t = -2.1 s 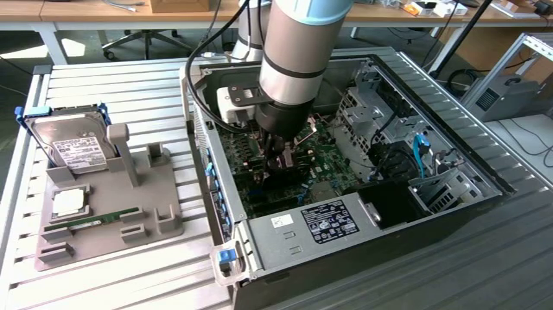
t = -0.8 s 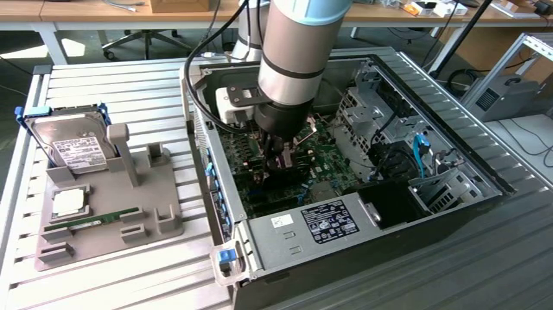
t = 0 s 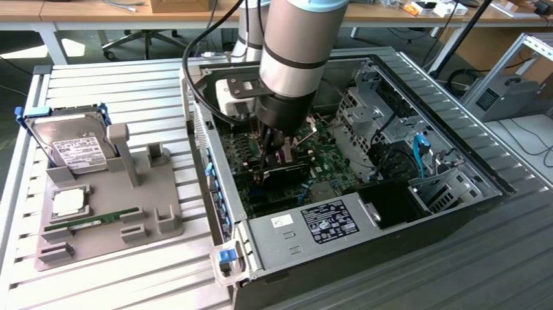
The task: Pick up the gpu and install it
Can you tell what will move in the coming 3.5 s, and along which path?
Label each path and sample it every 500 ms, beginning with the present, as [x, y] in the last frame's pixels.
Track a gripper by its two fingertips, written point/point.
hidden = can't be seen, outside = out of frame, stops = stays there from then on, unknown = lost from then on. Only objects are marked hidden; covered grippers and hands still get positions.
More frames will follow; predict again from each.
gripper: [267, 161]/[267, 161] [267, 160]/[268, 160] [269, 159]/[269, 160] [275, 158]/[275, 159] stops

